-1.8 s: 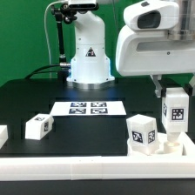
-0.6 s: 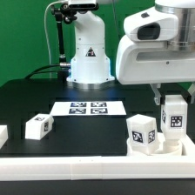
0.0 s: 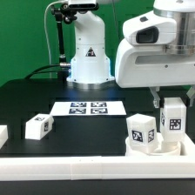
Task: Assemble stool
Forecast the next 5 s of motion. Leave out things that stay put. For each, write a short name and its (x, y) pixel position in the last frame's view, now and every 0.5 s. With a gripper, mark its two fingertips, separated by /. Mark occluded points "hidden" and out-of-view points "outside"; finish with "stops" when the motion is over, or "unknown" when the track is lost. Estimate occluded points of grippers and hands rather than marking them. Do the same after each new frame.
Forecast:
gripper: (163, 107)/(182, 106) (163, 107)/(183, 106) (157, 108)/(189, 106) (153, 104)/(191, 102) (151, 86)/(190, 84) (147, 89)/(185, 87) (145, 90)/(184, 89) (159, 99)/outside (155, 104)/(191, 102) (157, 110)/(186, 108) (164, 110)/(183, 109)

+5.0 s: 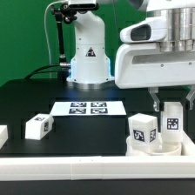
white stool leg with tags: (172, 124) (173, 124) (174, 125) (175, 125) (177, 126) stops
gripper: (164, 110)/(183, 109) (164, 110)/(184, 110) (163, 110)/(182, 111) (163, 110)/(180, 112) (168, 109)/(180, 113) (171, 109)/(178, 114) (173, 107)/(180, 115) (174, 99)/(188, 109) (167, 101)/(193, 108) (163, 102)/outside (164, 104)/outside

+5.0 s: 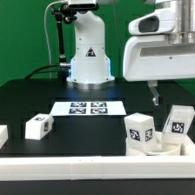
white stool leg with tags: (178, 126) (178, 126) (178, 126) (178, 126) (178, 127) (176, 127) (172, 128) (173, 128) (174, 129) (172, 129) (171, 130)
white stool leg with tags: (140, 133) (140, 133) (140, 133) (140, 133) (140, 133) (138, 133) (134, 132) (135, 132) (139, 131) (141, 133) (142, 133)
round white stool seat: (153, 147) (153, 147) (153, 147) (153, 147) (154, 147) (152, 147) (149, 146) (150, 146) (153, 146) (155, 147) (156, 148)
gripper: (164, 104)/outside (170, 106)/outside (174, 109)/(190, 102) (176, 121)/(179, 111) (174, 121)/(177, 115) (169, 120)/(175, 115) (164, 121)/(177, 117) (162, 120)/(180, 119) (164, 119)/(184, 120) (165, 119)/(183, 122) (168, 119)/(182, 123)

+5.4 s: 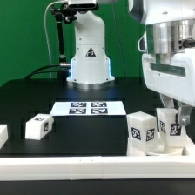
gripper: (172, 119)/(181, 123) (174, 118)/(179, 124) (170, 110)/(185, 118) (168, 110)/(188, 117) (164, 108)/(193, 113) (161, 105)/(193, 108) (156, 107)/outside (154, 109)/(191, 105) (159, 109)/(186, 104) (162, 111)/(176, 105) (170, 113)/(169, 107)

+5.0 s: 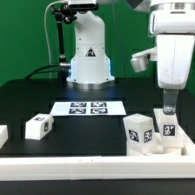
white stool leg with tags: (169, 130) (169, 130) (167, 131) (167, 131) (170, 130) (172, 130) (173, 131) (175, 131) (178, 131) (178, 131) (176, 130)
white stool leg with tags: (140, 135) (140, 135) (136, 133) (136, 133) (137, 132) (137, 132) (138, 132) (138, 132) (140, 133) (140, 133) (138, 133)
gripper: (170, 113)/(169, 107) (171, 121)/(170, 113) (170, 119)/(170, 115) (165, 119)/(174, 116) (164, 119)/(180, 117) (163, 118)/(182, 118) (164, 117)/(183, 119) (168, 116)/(184, 119) (172, 115)/(183, 120) (176, 115)/(182, 120) (180, 114)/(182, 120)

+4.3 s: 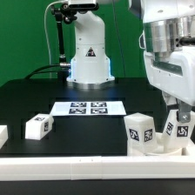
white stool leg with tags: (179, 131) (177, 130) (175, 130) stops
white stool leg with tags: (140, 134) (139, 133) (137, 132) stops
round white stool seat: (155, 148) (153, 147) (152, 147) stops
gripper: (174, 115)/(182, 120) (179, 114)/(182, 120) (183, 113)/(182, 121) (184, 110)/(185, 122) (172, 93)/(191, 101) (162, 91)/(182, 98) (130, 97)/(159, 101) (93, 96)/(122, 98) (68, 103)/(101, 103) (44, 105)/(73, 107) (11, 111)/(36, 114)

